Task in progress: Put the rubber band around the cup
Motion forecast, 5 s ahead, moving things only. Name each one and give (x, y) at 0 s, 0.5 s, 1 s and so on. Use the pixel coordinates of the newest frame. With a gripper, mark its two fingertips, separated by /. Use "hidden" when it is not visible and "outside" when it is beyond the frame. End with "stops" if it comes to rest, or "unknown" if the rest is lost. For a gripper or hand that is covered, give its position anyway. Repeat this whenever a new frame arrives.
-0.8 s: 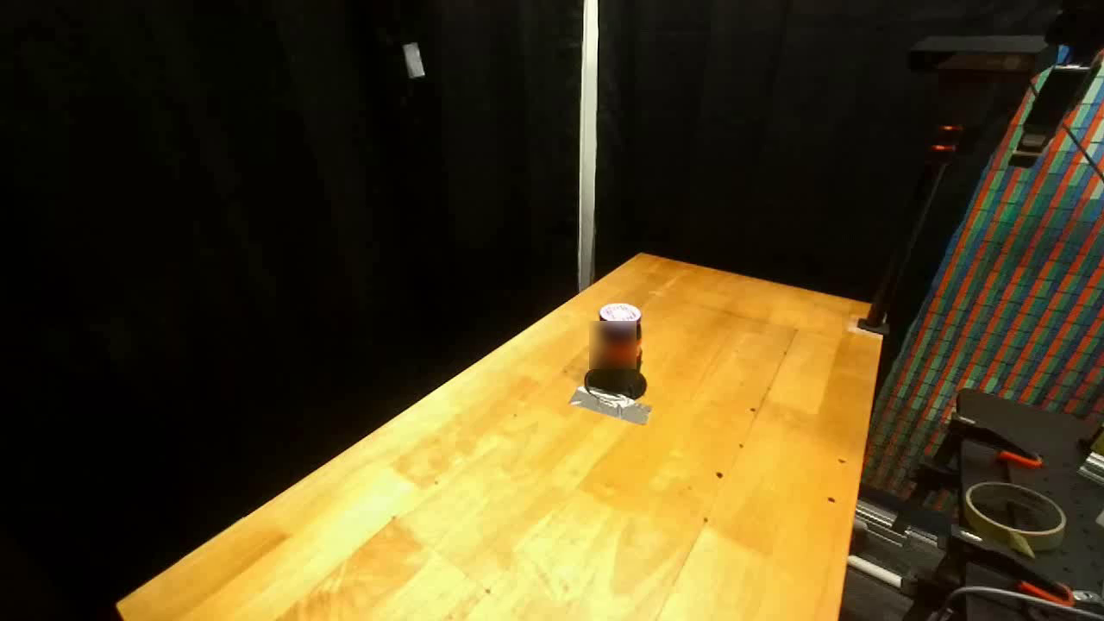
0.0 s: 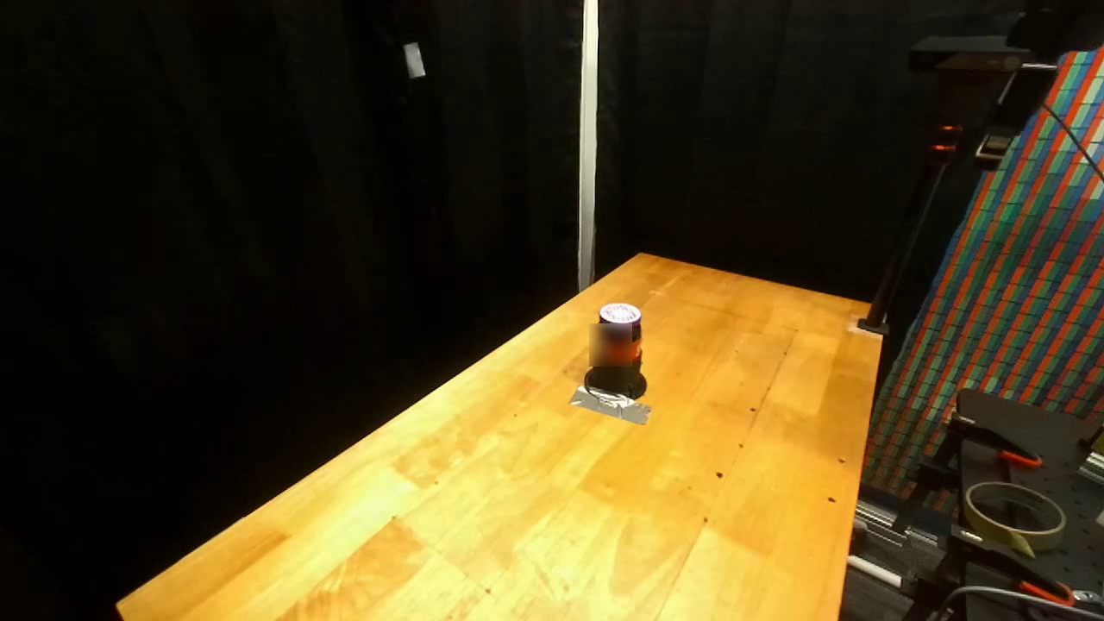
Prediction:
rubber band: (992, 160) (862, 193) (733, 225) (652, 259) (622, 285) (611, 304) (614, 320) (621, 329) stops
gripper: (993, 150)/(984, 167) (838, 184)/(828, 206) (724, 220)/(706, 243) (657, 253)/(633, 274) (632, 276)/(606, 297) (624, 296)/(596, 316) (624, 313)/(595, 334) (640, 322)/(610, 342) (644, 320)/(613, 339) (671, 325)/(643, 343) (661, 335)/(644, 348)

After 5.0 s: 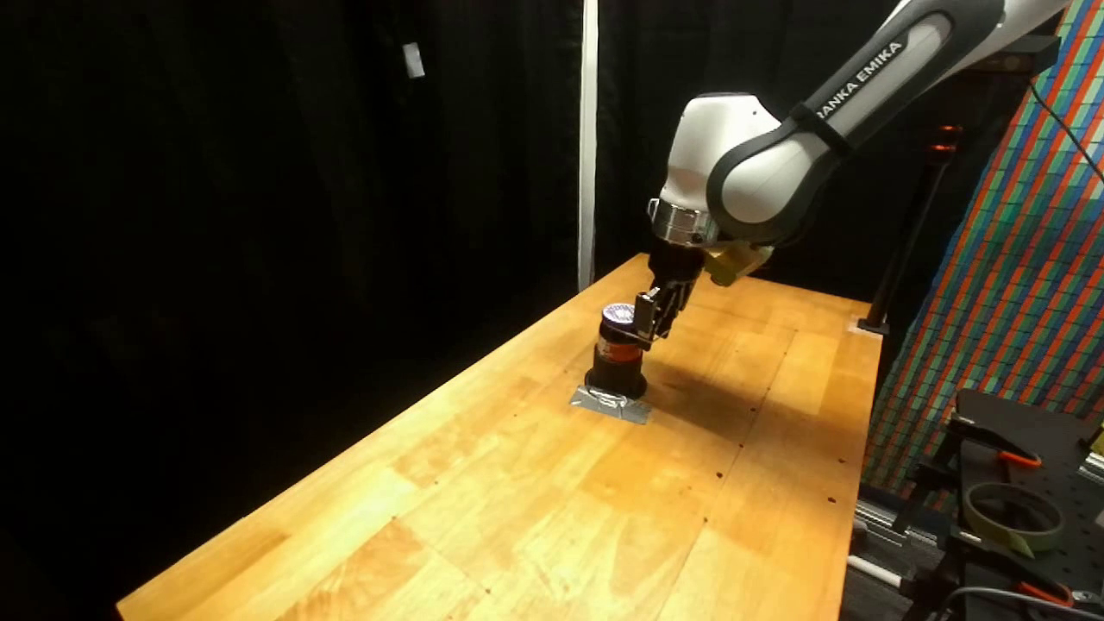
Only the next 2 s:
gripper: (661, 335)/(644, 348) (659, 339)/(657, 340) (663, 331)/(662, 331) (657, 331)/(656, 332) (654, 322)/(653, 322)

